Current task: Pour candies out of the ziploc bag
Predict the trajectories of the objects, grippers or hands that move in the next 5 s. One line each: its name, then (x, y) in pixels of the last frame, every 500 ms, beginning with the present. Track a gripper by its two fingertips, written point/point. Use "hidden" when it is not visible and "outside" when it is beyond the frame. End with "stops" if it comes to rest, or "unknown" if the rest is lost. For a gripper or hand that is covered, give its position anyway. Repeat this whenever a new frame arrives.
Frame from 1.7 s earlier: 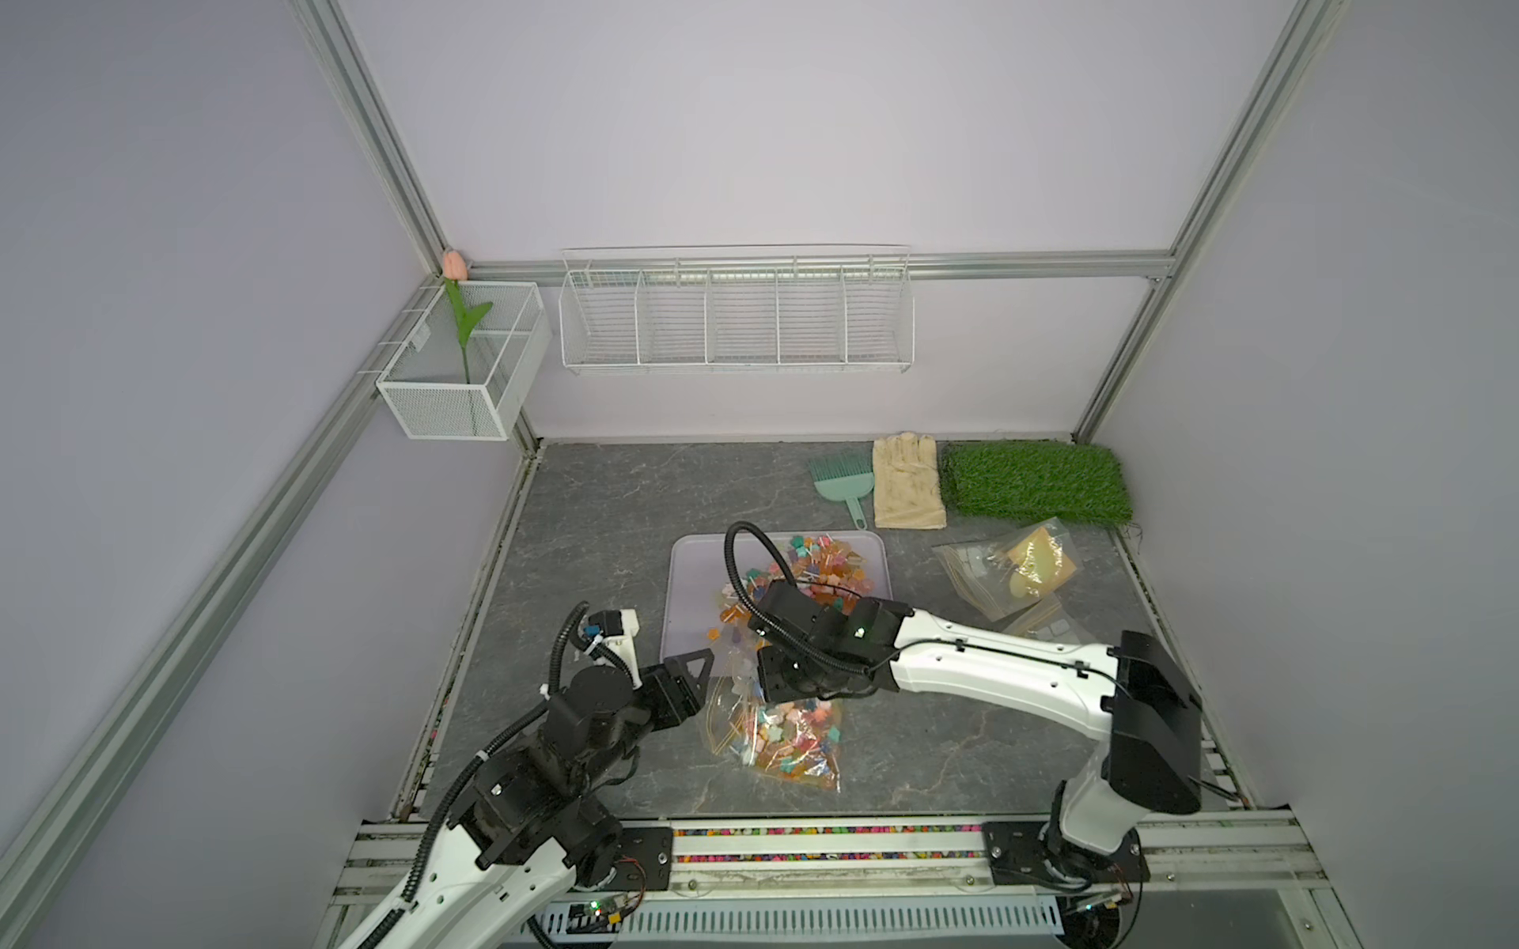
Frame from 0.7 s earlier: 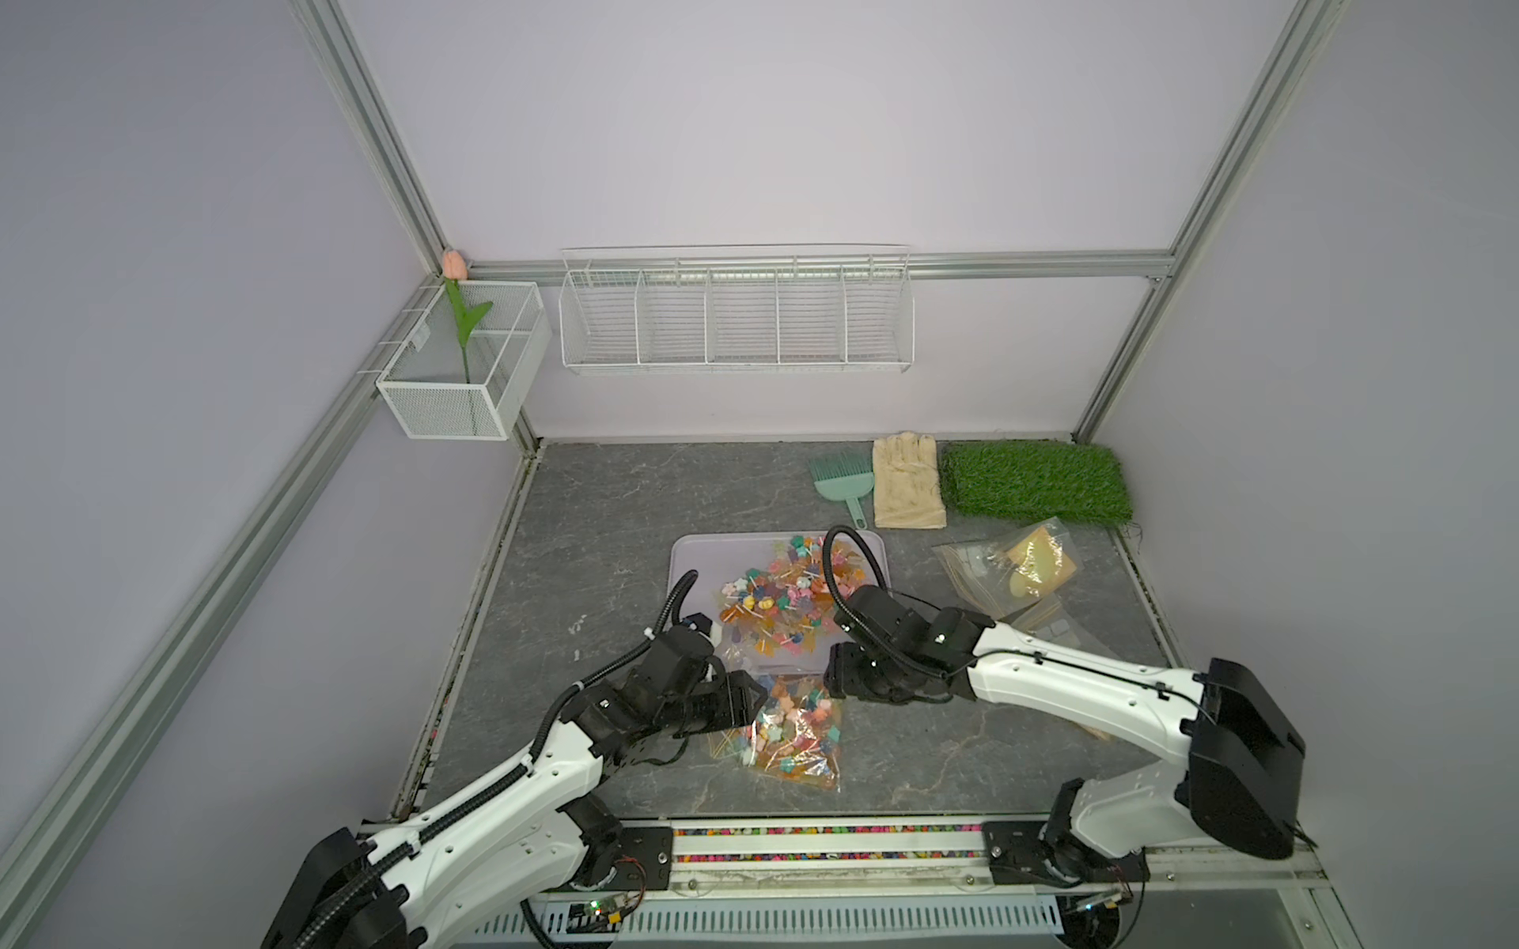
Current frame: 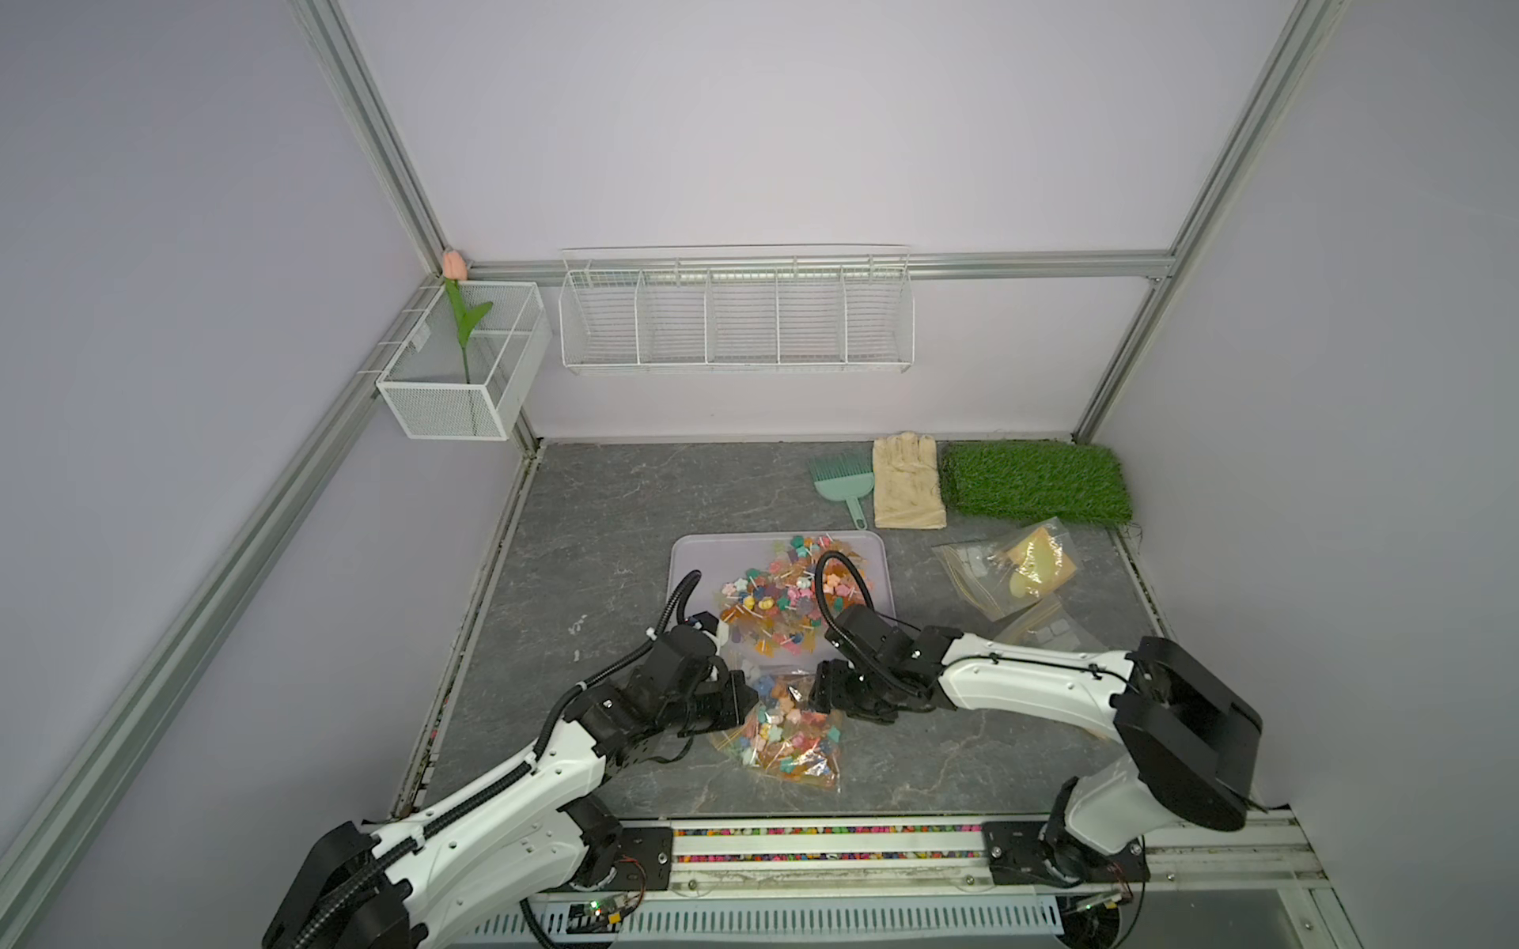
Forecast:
clear ziploc candy bag: (781, 731) (782, 731) (783, 730) (783, 730) (783, 731) (785, 725) (797, 710) (810, 702) (815, 705) stops
robot's left gripper: (754, 698)/(756, 698) (753, 699)/(756, 698) (754, 702)/(756, 701) (754, 702)/(756, 702) (755, 703)/(757, 703) (754, 702)/(757, 702) (761, 679)/(763, 678) (772, 657)/(775, 657) (783, 668)/(786, 668) stops
robot's right gripper: (806, 695)/(844, 702) (809, 698)/(829, 703) (815, 698)/(823, 700) (811, 696)/(831, 700) (808, 706)/(822, 708) (815, 704)/(817, 704) (824, 680)/(825, 680) (842, 665)/(844, 665) (852, 693)/(859, 695) (835, 695)/(855, 700) (848, 690)/(849, 690)

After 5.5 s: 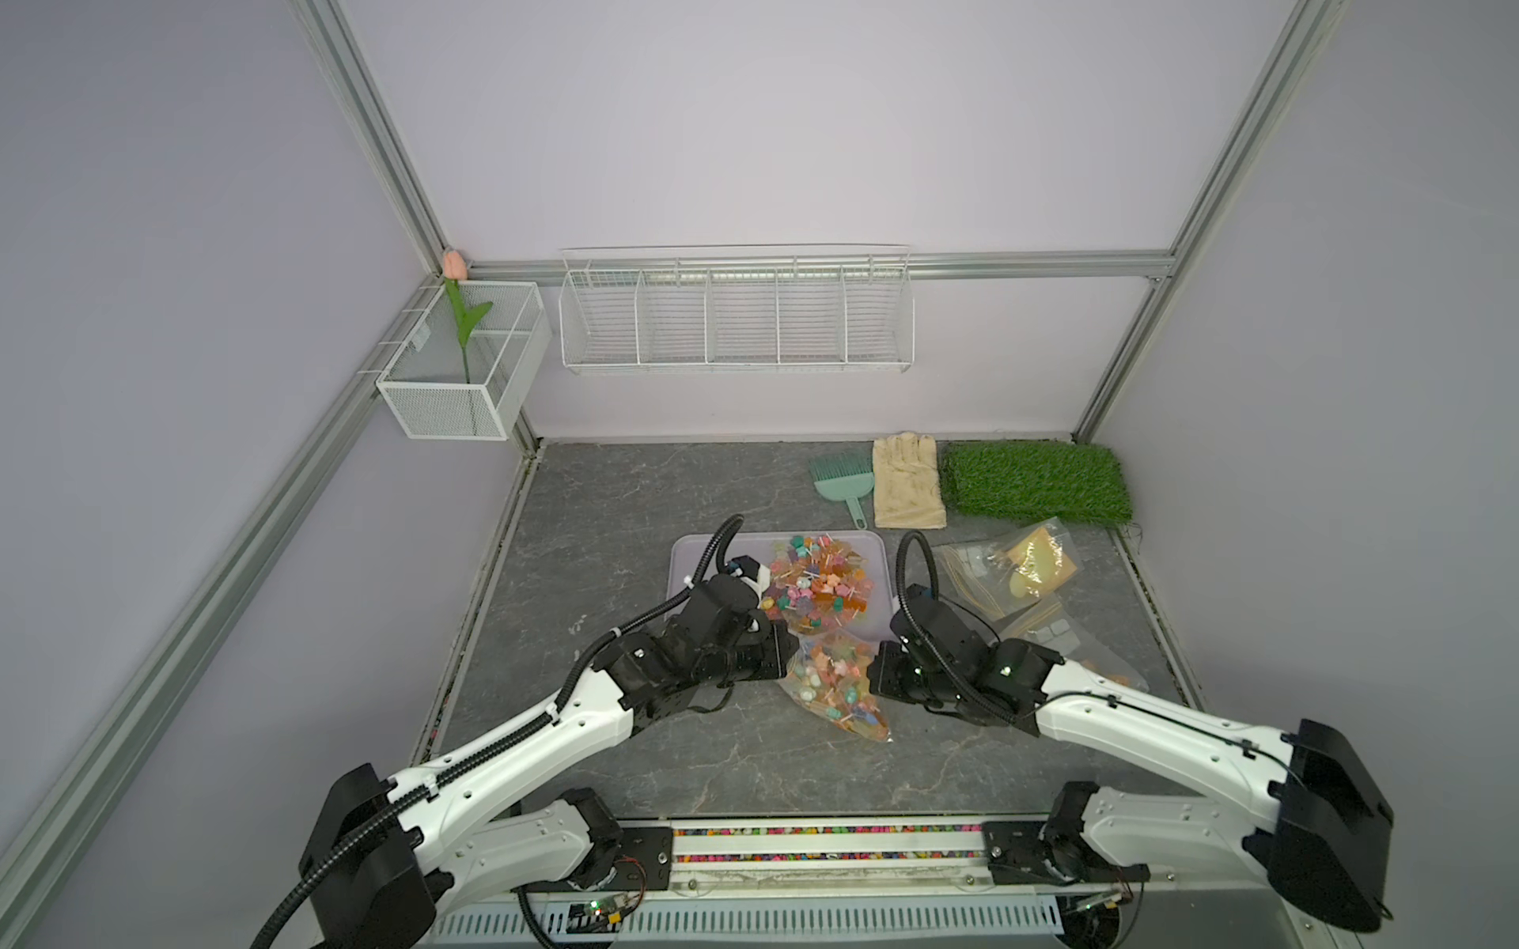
clear ziploc candy bag: (835, 681) (832, 643) (824, 610) (820, 599) (815, 590) (812, 582) (813, 575) (817, 570) (823, 565) (831, 561) (840, 558)
robot's left gripper: (794, 643)/(797, 643) (798, 606)/(801, 606) (787, 582)/(789, 581) (781, 573)/(783, 573) (773, 570)/(776, 569) (773, 565)/(775, 565) (776, 567)/(778, 566) (780, 567)/(782, 566) (787, 571)/(789, 570) (802, 575)/(804, 575) (811, 571)/(813, 571)
robot's right gripper: (865, 667)/(866, 668) (873, 608)/(874, 609) (851, 582)/(852, 582) (841, 561)/(843, 561) (833, 541)/(835, 541) (830, 528)/(831, 528) (831, 516)/(832, 517) (833, 509)/(835, 510) (835, 510)/(837, 511) stops

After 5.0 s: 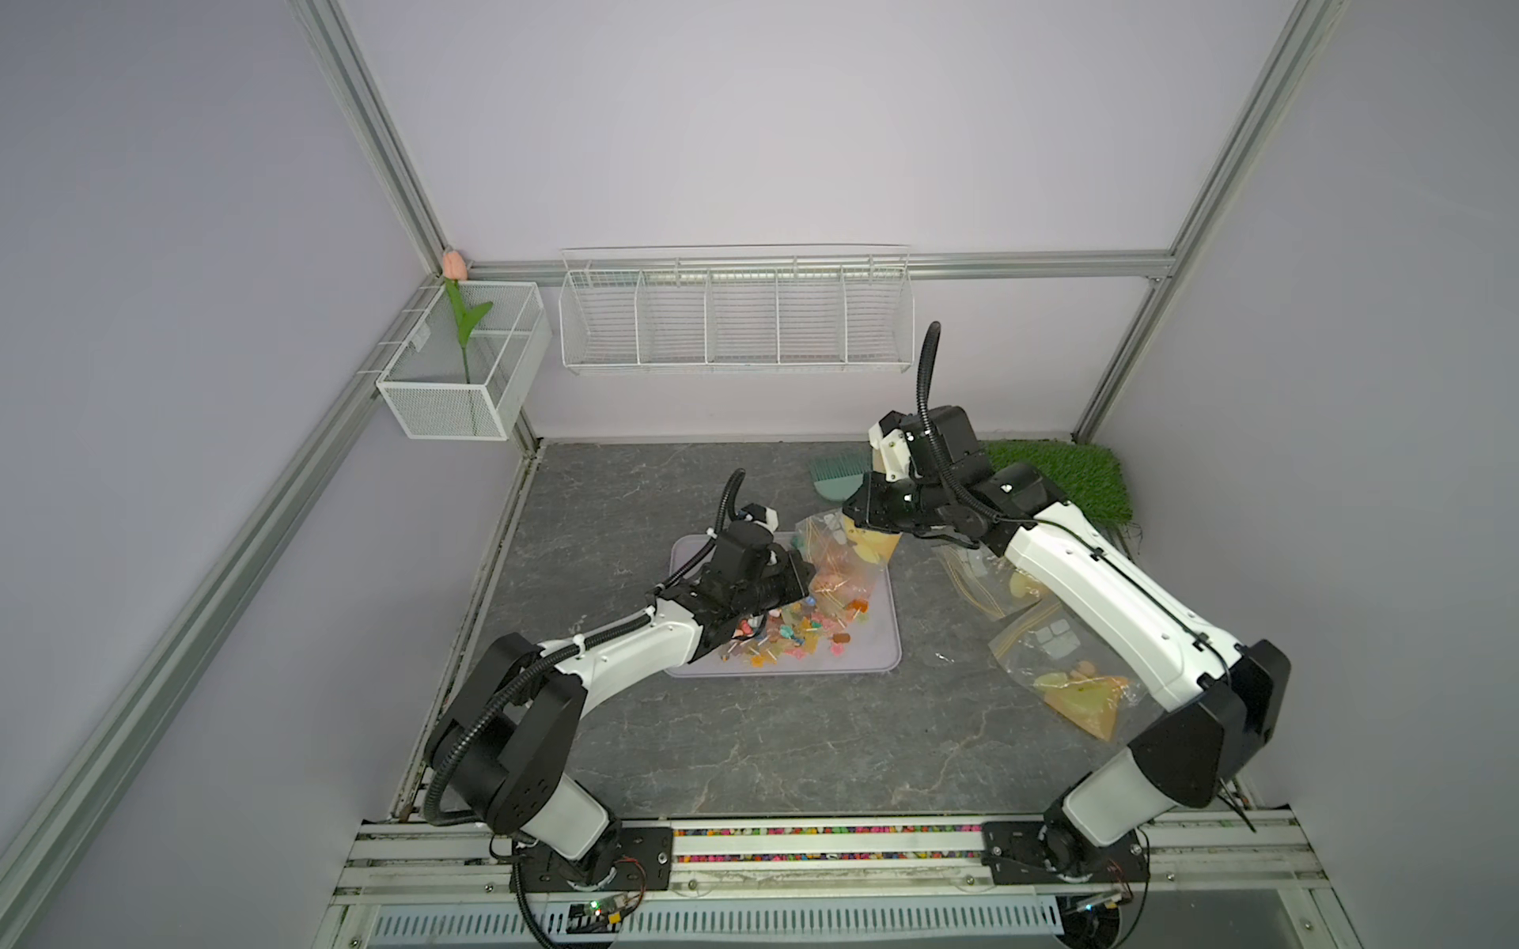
clear ziploc candy bag: (840, 558) (851, 541) (899, 576) (954, 620) (1007, 662) (1051, 703) (1075, 731) stops
robot's left gripper: (812, 571)/(813, 570) (807, 547)/(809, 547) (827, 551)/(829, 551) (897, 621)/(899, 622) (956, 636)/(959, 636) (916, 619)/(962, 629) (684, 467)/(748, 457) (532, 578)/(594, 546) (565, 574)/(626, 559) (572, 564)/(632, 552) (573, 559)/(633, 549)
robot's right gripper: (845, 504)/(847, 504) (884, 513)/(885, 513) (933, 539)/(935, 539) (1015, 638)/(1016, 638) (1067, 667)/(1069, 668) (1064, 665)/(1113, 704) (1078, 577)/(1136, 615) (1004, 582)/(1059, 595) (989, 570)/(1048, 574) (988, 564)/(1040, 565) (990, 557)/(1042, 559)

